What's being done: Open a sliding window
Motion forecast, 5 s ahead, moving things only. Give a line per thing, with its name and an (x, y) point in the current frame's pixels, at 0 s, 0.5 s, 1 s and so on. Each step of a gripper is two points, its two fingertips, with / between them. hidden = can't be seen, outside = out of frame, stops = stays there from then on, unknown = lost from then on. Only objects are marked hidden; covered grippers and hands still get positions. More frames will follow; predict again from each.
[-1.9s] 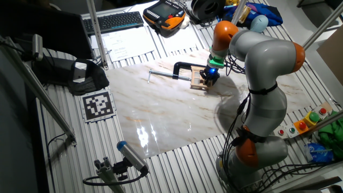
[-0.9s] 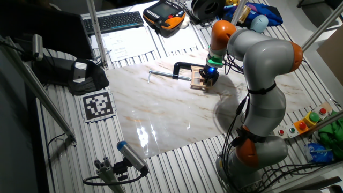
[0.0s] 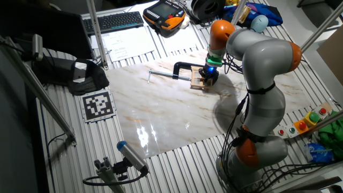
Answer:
gripper: (205, 81)/(205, 81) (205, 80)/(205, 80) (205, 80)/(205, 80) (205, 80)/(205, 80) (205, 81)/(205, 81) (205, 79)/(205, 79) (201, 79)/(201, 79) (198, 79)/(198, 79) stops

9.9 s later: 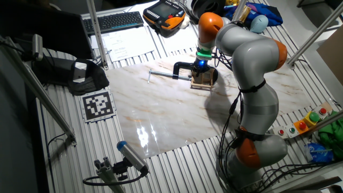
gripper: (197, 75)/(197, 75) (197, 76)/(197, 76) (197, 80)/(197, 80) stops

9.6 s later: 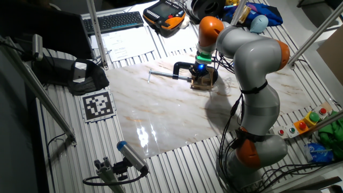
gripper: (195, 79)/(195, 79) (195, 79)/(195, 79) (195, 79)/(195, 79) (195, 79)/(195, 79) (195, 79)/(195, 79) (196, 79)/(196, 79) (198, 77)/(198, 77) (200, 75)/(200, 75) (203, 75)/(203, 75) (204, 73)/(204, 73) (205, 73)/(205, 73)

